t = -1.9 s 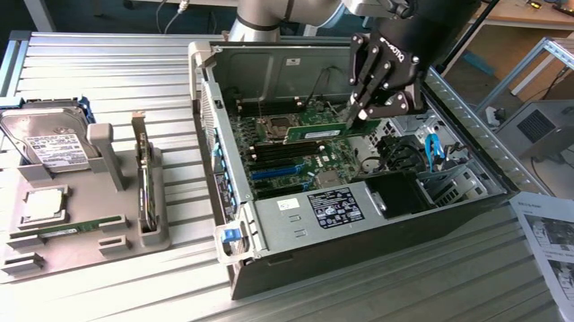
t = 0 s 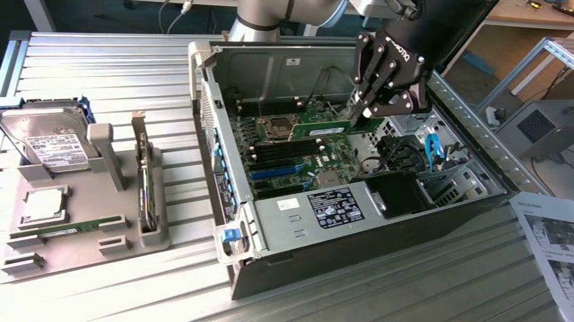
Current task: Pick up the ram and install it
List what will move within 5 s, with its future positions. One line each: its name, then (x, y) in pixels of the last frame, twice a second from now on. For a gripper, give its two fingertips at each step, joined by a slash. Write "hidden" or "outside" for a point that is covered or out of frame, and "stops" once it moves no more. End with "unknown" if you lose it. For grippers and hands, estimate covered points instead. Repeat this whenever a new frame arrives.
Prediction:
green RAM stick: (336, 128) (336, 128) (335, 127) (333, 126) (331, 125) (329, 123) (327, 121) (325, 117) (323, 114) (321, 112) (319, 109)
gripper: (356, 120)/(357, 121) (355, 120)/(356, 121) (354, 120)/(355, 121) (353, 118)/(353, 120) (351, 117)/(351, 118) (349, 116)/(349, 117) (346, 113)/(347, 114) (343, 110)/(344, 111) (341, 108)/(342, 109) (339, 105)/(339, 106) (337, 102)/(337, 103)

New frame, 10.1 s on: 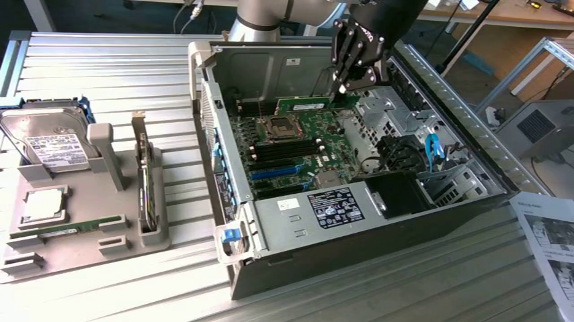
green RAM stick: (317, 104) (316, 106) (315, 107) (314, 106) (312, 105) (311, 104) (309, 102) (307, 99) (306, 97) (303, 92) (302, 93)
gripper: (334, 97)/(335, 98) (333, 100)/(334, 101) (332, 103)/(333, 104) (332, 103)/(332, 104) (331, 102)/(331, 103) (328, 100)/(328, 101) (325, 97)/(325, 98) (322, 93)/(323, 94) (320, 90)/(321, 91) stops

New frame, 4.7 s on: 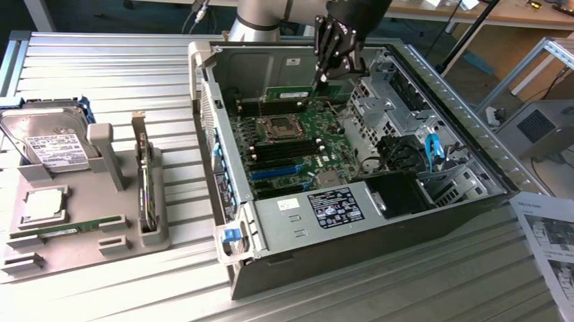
green RAM stick: (303, 92) (302, 94) (301, 97) (300, 101) (298, 104) (297, 107) (296, 110) (295, 112) (294, 115) stops
gripper: (317, 87)/(318, 88) (317, 88)/(317, 89) (316, 92)/(316, 93) (314, 96)/(315, 97) (313, 100)/(313, 101) (311, 103)/(312, 104) (310, 105)/(311, 106) (310, 107)/(310, 108) (309, 109)/(309, 110) (308, 112)/(308, 113) (307, 114)/(307, 115)

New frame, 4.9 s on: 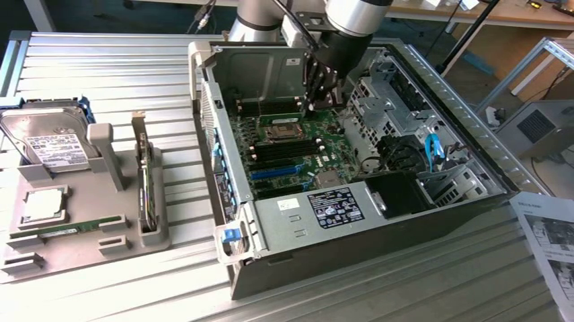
green RAM stick: (292, 118) (292, 120) (291, 122) (291, 124) (290, 126) (289, 128) (289, 129) (288, 131) stops
gripper: (307, 114)/(307, 115) (306, 116)/(307, 116) (305, 118)/(306, 119) (304, 120)/(305, 121) (304, 122)/(304, 123) (303, 124)/(304, 124) (302, 125)/(303, 126) (302, 127)/(302, 128) stops

